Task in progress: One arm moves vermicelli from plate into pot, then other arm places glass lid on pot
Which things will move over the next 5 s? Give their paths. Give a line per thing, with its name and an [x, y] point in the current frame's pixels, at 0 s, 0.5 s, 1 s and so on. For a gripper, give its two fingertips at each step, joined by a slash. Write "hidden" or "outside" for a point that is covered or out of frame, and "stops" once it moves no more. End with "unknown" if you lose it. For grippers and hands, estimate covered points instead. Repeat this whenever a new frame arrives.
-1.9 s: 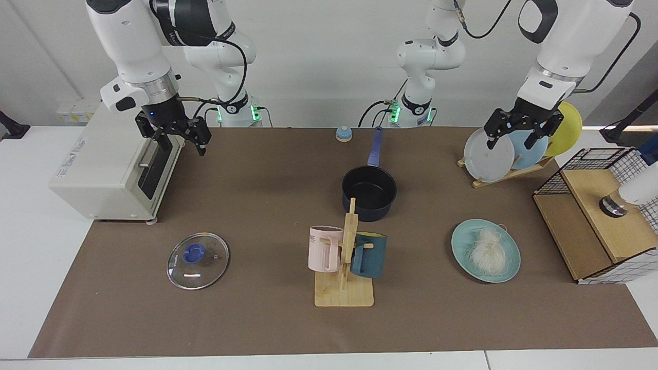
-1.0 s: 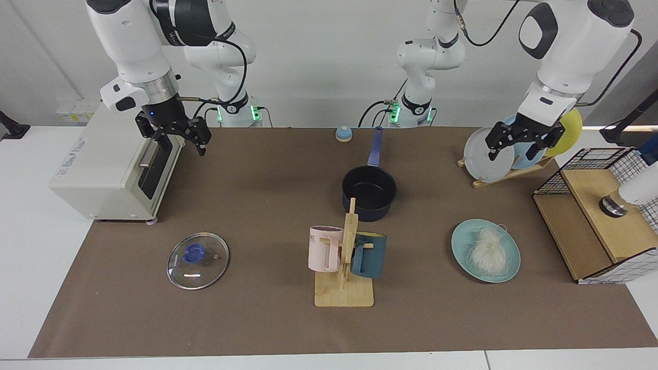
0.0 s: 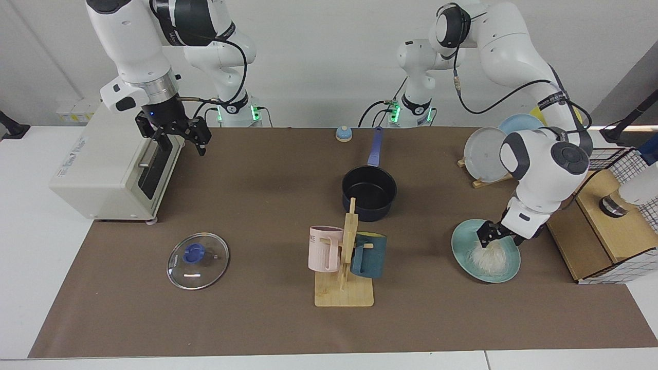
white vermicelli bundle: [488, 254] [490, 256] [492, 257] [497, 250] [503, 224] [481, 196] [429, 184] [389, 187] [375, 194] [370, 197] [367, 195]
robot's left gripper: [484, 244]/[515, 242] [471, 251]/[499, 250] [472, 256]/[491, 255] [481, 253]/[493, 252] [490, 216]/[503, 216] [472, 191]/[484, 191] [413, 181]/[425, 180] [380, 184]/[391, 183] [363, 192]/[373, 192] [366, 191]/[393, 190] [431, 190]/[461, 188]
robot's right gripper: [168, 150]/[203, 154] [168, 150]/[203, 154] [168, 150]/[203, 154] [168, 150]/[203, 154] [168, 150]/[203, 154] [170, 149]/[204, 152] [167, 150]/[202, 154] [162, 202]/[200, 205] [162, 231]/[201, 231] [169, 245]/[202, 247] [176, 248]/[207, 248]

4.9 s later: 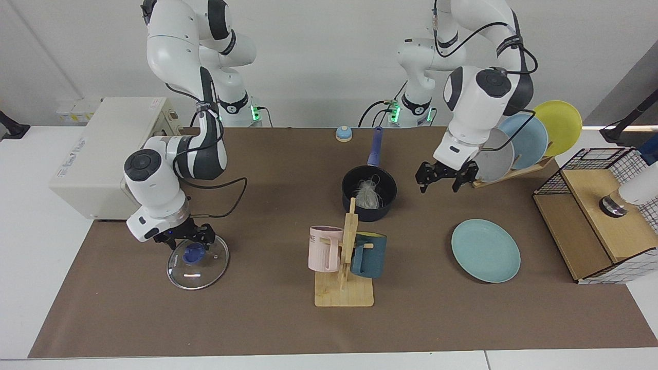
glass lid with blue knob: [197, 260] [197, 260] [197, 261] [193, 262] [202, 250] [263, 191] [331, 165] [372, 185] stops
robot's left gripper: [421, 191]/[451, 190] [469, 178]/[501, 175] [481, 151]/[516, 148] stops
robot's right gripper: [175, 247]/[207, 248] [174, 250]/[205, 250] [176, 252]/[205, 252] [181, 255]/[201, 255] [189, 244]/[209, 243] [249, 182]/[271, 183] [323, 155]/[343, 155] [365, 177]/[383, 176] [365, 182]/[383, 181] [365, 177]/[382, 176] [361, 178]/[378, 178]

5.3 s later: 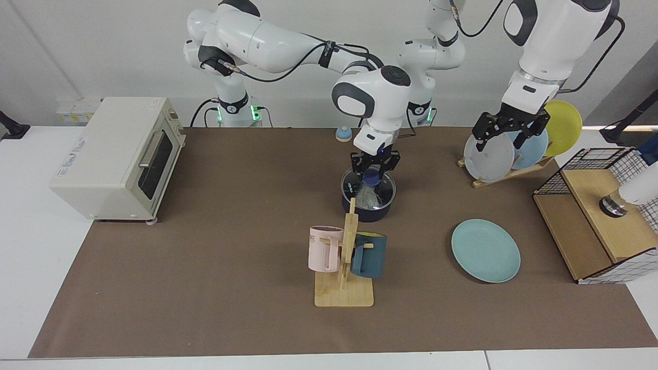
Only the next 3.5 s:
robot's right gripper: [361, 179]/[379, 178] [356, 181]/[379, 180] [331, 171]/[361, 173] [223, 164]/[259, 169] [193, 157]/[229, 162] [190, 164]/[223, 170] [179, 159]/[213, 164] [173, 153]/[207, 157]

